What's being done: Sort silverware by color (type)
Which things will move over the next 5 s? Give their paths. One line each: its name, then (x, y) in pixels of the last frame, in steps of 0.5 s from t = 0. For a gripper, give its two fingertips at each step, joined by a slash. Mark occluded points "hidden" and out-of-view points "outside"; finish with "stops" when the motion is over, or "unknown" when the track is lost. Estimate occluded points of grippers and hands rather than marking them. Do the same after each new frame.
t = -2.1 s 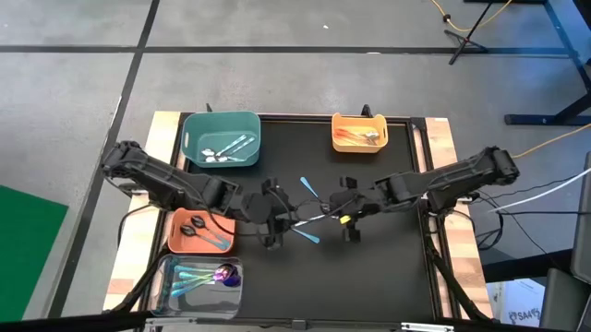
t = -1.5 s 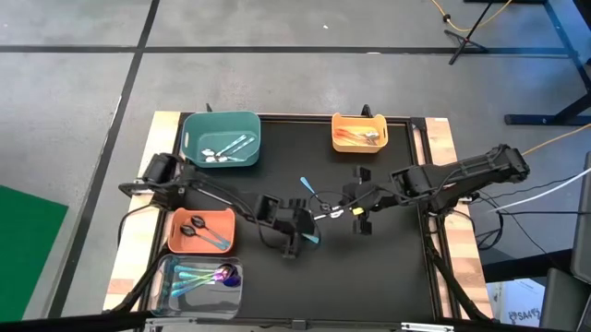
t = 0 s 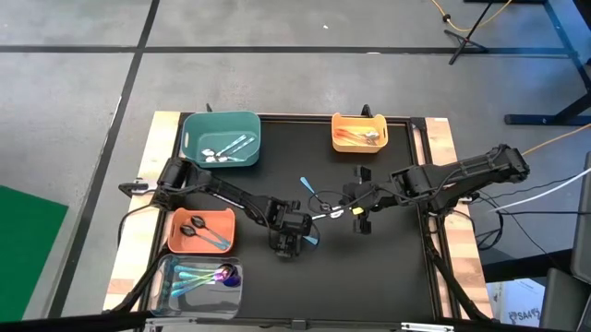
black spoon with blue handle: (297, 231) (297, 231) (296, 231) (288, 229) (278, 223) hidden hidden hidden hidden hidden hidden
robot's left gripper: (297, 230)/(297, 235) (297, 232)/(297, 233) (297, 233)/(297, 233) (296, 232)/(296, 233) (256, 225)/(256, 225) (208, 226)/(208, 226) (198, 225)/(198, 226) (202, 233)/(202, 234) stops

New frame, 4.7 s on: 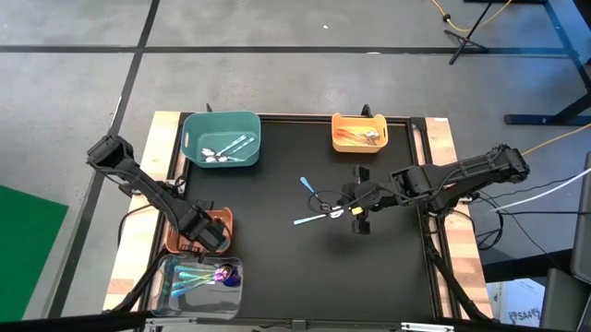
silver spoon with mint handle: (319, 217) (319, 217) (319, 217) (319, 217) (319, 217) (319, 217) (319, 218) (318, 219) (313, 219) (294, 215) (248, 174)
robot's left gripper: (202, 229)/(201, 233) (202, 229)/(201, 233) (207, 234)/(205, 238) (209, 237)/(208, 241) (219, 244)/(217, 249) (231, 244)/(230, 249) (233, 243)/(232, 248) (235, 243)/(234, 248) (241, 234)/(241, 239) (233, 222)/(234, 227) (225, 172)/(228, 175)
robot's right gripper: (337, 204)/(337, 204) (337, 204)/(337, 204) (337, 205)/(337, 203) (324, 211)/(325, 203) (317, 220)/(317, 213) (310, 223)/(311, 216) (312, 223)/(312, 217) (313, 221)/(313, 220) (310, 221)/(310, 221) (288, 215)/(288, 215) (245, 172)/(245, 172)

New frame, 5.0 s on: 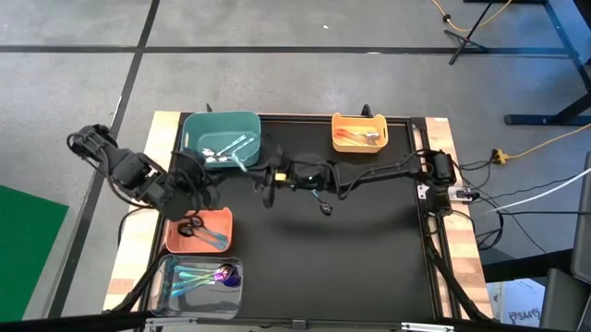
silver spoon with mint handle: (248, 174) (248, 163) (247, 159) (247, 159) (246, 160) (245, 160) (244, 159) (238, 153) (230, 147) stops
robot's left gripper: (225, 172)/(228, 175) (228, 151)/(232, 154) (235, 147)/(241, 152) (242, 150)/(248, 154) (243, 147)/(249, 150) (246, 148)/(247, 149) (244, 148)/(246, 149) (246, 142)/(248, 143) (240, 126)/(242, 128) (228, 129)/(228, 131) (228, 136)/(229, 138)
robot's right gripper: (245, 172)/(245, 172) (245, 159)/(245, 159) (246, 155)/(246, 155) (246, 155)/(246, 155) (244, 160)/(244, 160) (245, 160)/(245, 160) (244, 164)/(247, 158) (269, 171)/(272, 164) (287, 180)/(290, 173) stops

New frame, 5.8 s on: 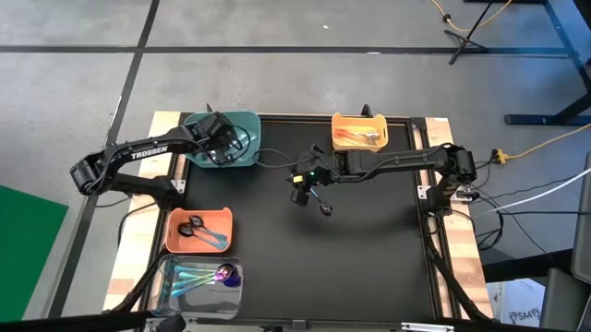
black spoon with blue handle: (317, 196) (317, 196) (317, 196) (317, 196) (317, 196) (317, 196) (317, 196) (315, 195) (303, 188) (282, 179) (267, 169)
robot's left gripper: (227, 139)/(229, 142) (228, 136)/(231, 142) (228, 136)/(231, 141) (228, 136)/(231, 141) (228, 136)/(231, 141) (228, 136)/(231, 141) (228, 136)/(231, 141) (235, 126)/(237, 132) (241, 117)/(244, 123) (237, 112)/(241, 118) (225, 127)/(229, 132)
robot's right gripper: (287, 179)/(289, 173) (288, 180)/(291, 173) (298, 187)/(302, 182) (311, 195)/(315, 189) (312, 197)/(316, 191) (315, 198)/(318, 194) (315, 197)/(315, 197) (314, 196)/(314, 196) (307, 189)/(307, 189) (288, 181)/(288, 181) (269, 175)/(269, 175)

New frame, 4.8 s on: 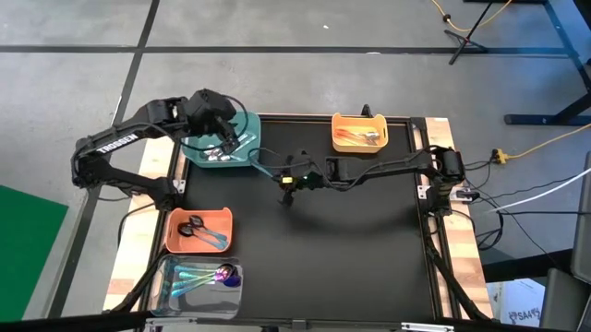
black spoon with blue handle: (270, 173) (263, 164) (256, 154) (255, 151) (255, 149) (255, 149) (255, 150) (255, 150) (251, 152) (233, 159) (211, 172)
robot's left gripper: (234, 119)/(237, 124) (222, 140)/(226, 145) (242, 146)/(245, 151) (250, 141)/(253, 146) (253, 135)/(258, 140) (257, 137)/(262, 142) (259, 139)/(259, 139) (259, 139)/(259, 139) (259, 141)/(259, 141) (248, 163)/(248, 163) (228, 184)/(228, 184)
robot's right gripper: (273, 178)/(273, 178) (260, 166)/(260, 166) (253, 152)/(253, 152) (254, 148)/(254, 148) (254, 149)/(254, 149) (254, 149)/(254, 149) (254, 148)/(254, 148) (254, 149)/(254, 149) (252, 153)/(255, 148) (265, 176)/(267, 170) (297, 176)/(299, 169)

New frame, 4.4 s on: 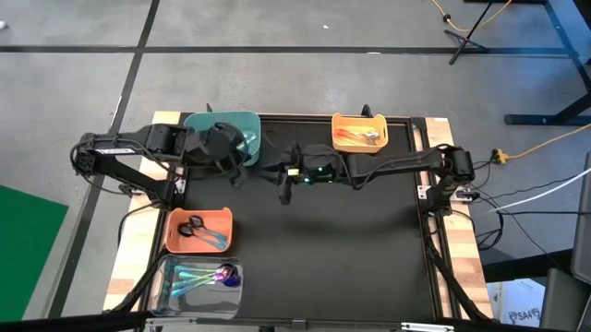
black spoon with blue handle: (238, 156) (211, 172) hidden hidden hidden (207, 232) stops
robot's left gripper: (252, 156)/(252, 156) (231, 180)/(231, 180) (219, 198)/(219, 198) (208, 217)/(208, 217) (205, 224)/(205, 224) (206, 225)/(206, 225) (211, 224)/(211, 224) (211, 223)/(212, 225) (210, 223)/(211, 227) (219, 227)/(220, 232) (232, 213)/(232, 219)
robot's right gripper: (259, 173)/(261, 167) (289, 176)/(291, 169) (327, 170)/(328, 163) (373, 158)/(374, 151) (406, 162)/(407, 155) (404, 172)/(404, 165) (392, 177)/(392, 170) (386, 180)/(386, 174) (386, 182)/(386, 176) (385, 183)/(385, 177) (377, 188)/(377, 181)

